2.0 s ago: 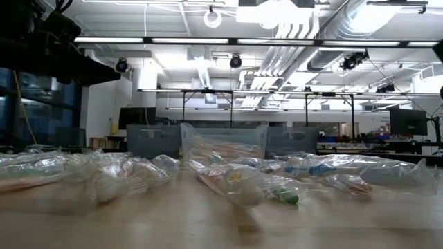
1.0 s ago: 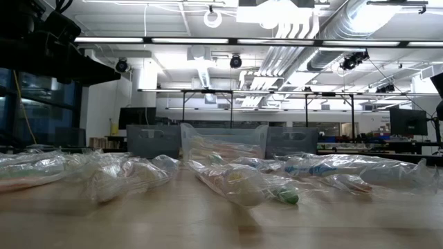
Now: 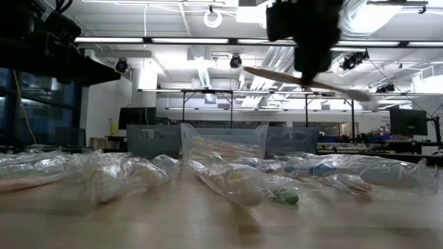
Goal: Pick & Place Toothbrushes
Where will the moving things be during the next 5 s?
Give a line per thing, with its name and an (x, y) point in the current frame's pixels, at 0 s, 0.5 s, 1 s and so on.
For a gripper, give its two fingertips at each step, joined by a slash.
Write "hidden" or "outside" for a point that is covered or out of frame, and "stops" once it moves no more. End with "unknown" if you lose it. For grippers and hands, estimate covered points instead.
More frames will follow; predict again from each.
wrapped orange toothbrush: (308, 84) (249, 89) (228, 100) (226, 113) (227, 125) (228, 137) (228, 142) stops
robot's right gripper: (304, 86)/(304, 87) (242, 88)/(242, 88) (222, 106)/(222, 106) (225, 109)/(225, 110) (230, 117)/(231, 117) (229, 130)/(232, 131) (235, 112)/(240, 115) (281, 106)/(281, 111) (403, 121)/(395, 127) outside outside

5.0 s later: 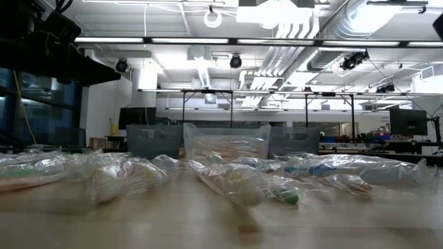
wrapped pink toothbrush: hidden hidden hidden hidden (368, 106) (300, 94) (247, 99) (227, 110) (225, 120) (220, 130) (217, 137)
robot's right gripper: outside outside outside outside (333, 100)/(333, 100) (270, 88)/(270, 88) (222, 90)/(223, 90) (210, 94)/(210, 94) (212, 114)/(212, 114) (216, 115)/(220, 118) (229, 106)/(232, 109)

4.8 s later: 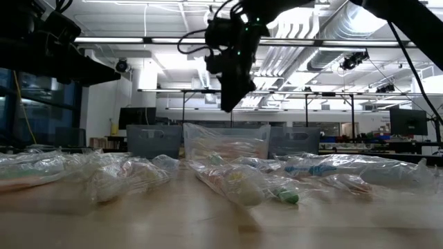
wrapped orange and white toothbrush: (334, 179) (334, 179) (334, 179) (334, 179) (334, 180) (342, 172) (325, 138) (291, 112) (263, 117) (235, 123) (228, 129)
wrapped blue toothbrush with white head: (356, 171) (356, 171) (356, 171) (356, 171) (357, 171) (361, 176) (364, 179) stops
robot's right gripper: (224, 110)/(228, 112) (251, 100)/(254, 104) (292, 131)/(301, 132) (296, 148)/(309, 149) (296, 167)/(310, 167) (306, 174)/(308, 173) (288, 132)/(289, 132) (245, 97)/(245, 97) (206, 89)/(206, 89) (209, 115)/(209, 115) (210, 129)/(212, 129)

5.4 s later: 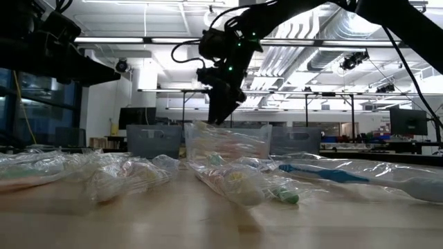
wrapped blue toothbrush with white head: (364, 179) (364, 179) (364, 179) (364, 179) (364, 179) (364, 179) (365, 179) (369, 157) (353, 95) (302, 96) (267, 97)
robot's right gripper: (211, 122)/(218, 123) (211, 111)/(220, 114) (207, 107)/(216, 111) (181, 87)/(194, 96) (220, 86)/(239, 96) (289, 138)/(320, 141) (309, 185)/(338, 186) (345, 175)/(346, 175) (330, 92)/(331, 93) (283, 87)/(283, 87) (254, 107)/(255, 107)

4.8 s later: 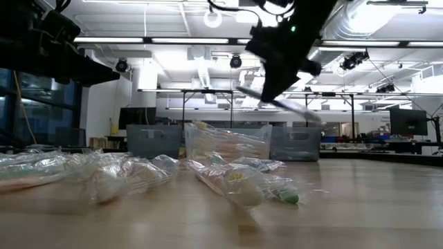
wrapped blue toothbrush with white head: (278, 104) (251, 88) (226, 63) (200, 46) (193, 42) (190, 41) (188, 40) (188, 41) (181, 61) (160, 93) (154, 110)
robot's left gripper: (119, 78)/(111, 74) (121, 64)/(114, 57) (128, 53)/(123, 43) (155, 54)/(151, 39) (187, 54)/(187, 39) (197, 57)/(199, 42) (197, 59)/(198, 45) (196, 58)/(197, 57) (189, 74)/(189, 74) (158, 105)/(158, 105) (154, 119)/(154, 119)
robot's right gripper: (265, 101)/(266, 101) (243, 89)/(244, 89) (219, 52)/(220, 53) (197, 37)/(197, 37) (185, 28)/(185, 29) (185, 31)/(185, 32) (185, 31)/(185, 32) (185, 32)/(185, 33) (189, 30)/(194, 42) (216, 31)/(224, 45) (216, 31)/(225, 45)

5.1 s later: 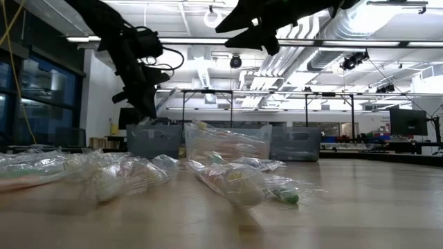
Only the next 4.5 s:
wrapped blue toothbrush with white head: (154, 113) (156, 121) (154, 151) stops
wrapped toothbrush with blue head: (255, 165) (255, 165) (255, 165) (255, 165) (255, 166) (252, 164) (240, 135) (223, 91) (206, 46) (200, 36)
wrapped green toothbrush: (262, 184) (262, 184) (262, 184) (262, 184) (262, 184) (248, 180) (237, 177) (233, 176) (229, 175) (228, 174)
robot's left gripper: (153, 119)/(153, 119) (151, 127)/(154, 126) (152, 122)/(157, 121) (161, 97)/(165, 96) (161, 94)/(165, 91) (163, 94)/(166, 92) (165, 93)/(169, 90) (191, 66)/(187, 59) (199, 41)/(196, 35) (200, 35)/(197, 28)
robot's right gripper: (216, 31)/(225, 45) (216, 31)/(225, 45) (221, 45)/(230, 57) (261, 90)/(254, 93) (271, 162)/(255, 156) (276, 174)/(271, 173) (286, 141)/(286, 141) (228, 62)/(228, 62) (209, 50)/(210, 50) (205, 51)/(205, 51)

